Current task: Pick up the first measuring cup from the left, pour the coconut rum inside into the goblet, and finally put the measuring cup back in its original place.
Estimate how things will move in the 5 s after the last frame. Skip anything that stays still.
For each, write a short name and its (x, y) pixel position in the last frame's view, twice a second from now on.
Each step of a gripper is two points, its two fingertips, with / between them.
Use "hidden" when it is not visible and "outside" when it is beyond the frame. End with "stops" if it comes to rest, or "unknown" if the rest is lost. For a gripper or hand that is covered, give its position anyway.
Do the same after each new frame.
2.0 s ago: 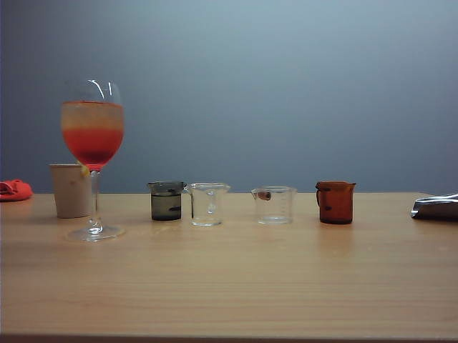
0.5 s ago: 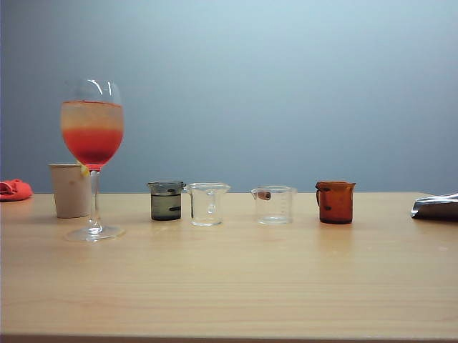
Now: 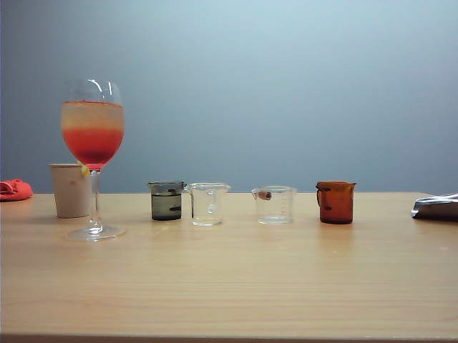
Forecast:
clear measuring cup with glass handle: (207, 204) (207, 204) (207, 204) (207, 204) (211, 203) (231, 201) (249, 199) stops
robot's right gripper: outside (228, 70)/(229, 71) (184, 148)/(185, 148) (172, 178)/(173, 178) (186, 202)/(187, 203) (214, 206)/(215, 206) (233, 205)/(234, 205) (218, 199)/(220, 199) (145, 177)/(179, 180) (152, 193)/(193, 196) (150, 202)/(193, 205)

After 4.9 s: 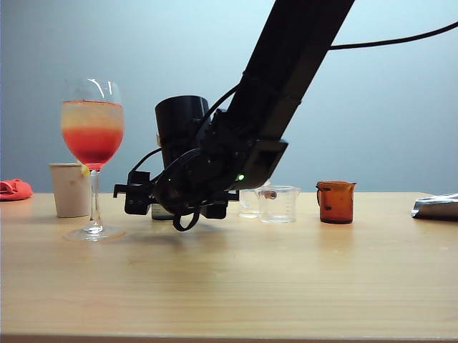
robot's right gripper: (150, 202)/(195, 205) (153, 201)/(194, 205) (161, 203)/(186, 205) (158, 207)/(183, 207) (161, 206)/(185, 206) (151, 206)/(174, 206) (149, 201)/(173, 202) (153, 207)/(176, 207) (144, 207)/(186, 208) (137, 209)/(184, 206) (140, 200)/(188, 201)

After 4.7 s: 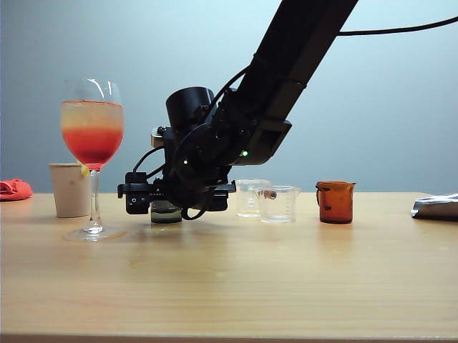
smoky gray measuring cup: (166, 203) (167, 203) (167, 203) (167, 203) (168, 202) (172, 183) (181, 141) (191, 108) (172, 77) (152, 69) (139, 62)
robot's right gripper: (142, 207)/(190, 206) (144, 198)/(192, 200) (144, 199)/(192, 203) (147, 203)/(191, 206) (156, 205)/(183, 207) (157, 202)/(184, 202) (171, 142)/(197, 144) (177, 115)/(202, 117) (154, 77)/(180, 82) (124, 65)/(150, 67) (122, 65)/(147, 62)

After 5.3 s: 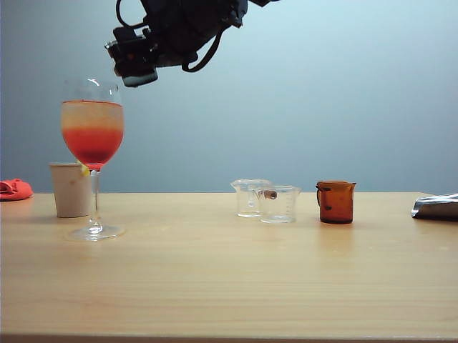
smoky gray measuring cup: (135, 66) (133, 65) (127, 65) (122, 64) (121, 61) (118, 58) (117, 56) (115, 53) (115, 54) (115, 55) (126, 56)
robot's right gripper: (120, 69)/(144, 64) (120, 70)/(142, 62) (115, 73)/(136, 63) (115, 75)/(135, 62) (115, 76)/(132, 60) (114, 75)/(129, 56) (114, 75)/(128, 54) (115, 76)/(124, 52) (118, 77)/(122, 50) (117, 77)/(114, 47) (118, 72)/(113, 41)

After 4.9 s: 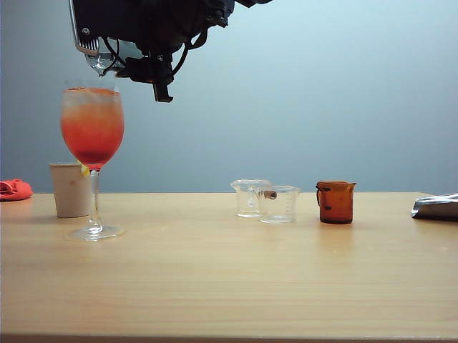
smoky gray measuring cup: (114, 54) (155, 62) (205, 74) (194, 118) (183, 162) (175, 191) (174, 196) (172, 200) stops
robot's right gripper: (118, 72)/(113, 41) (117, 71)/(122, 44) (190, 82)/(212, 77) (176, 158)/(200, 156) (163, 191)/(189, 190) (161, 195)/(187, 193) (159, 201)/(185, 200) (156, 208)/(187, 207) (146, 213)/(187, 212) (146, 206)/(189, 205) (149, 203)/(192, 202)

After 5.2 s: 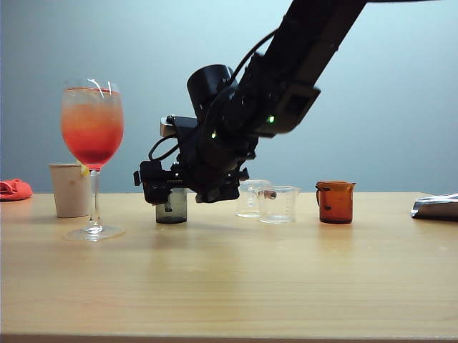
robot's right gripper: (153, 202)/(196, 200) (190, 159)/(192, 159) (219, 20)/(220, 21) outside outside outside (363, 42)/(364, 43) stops

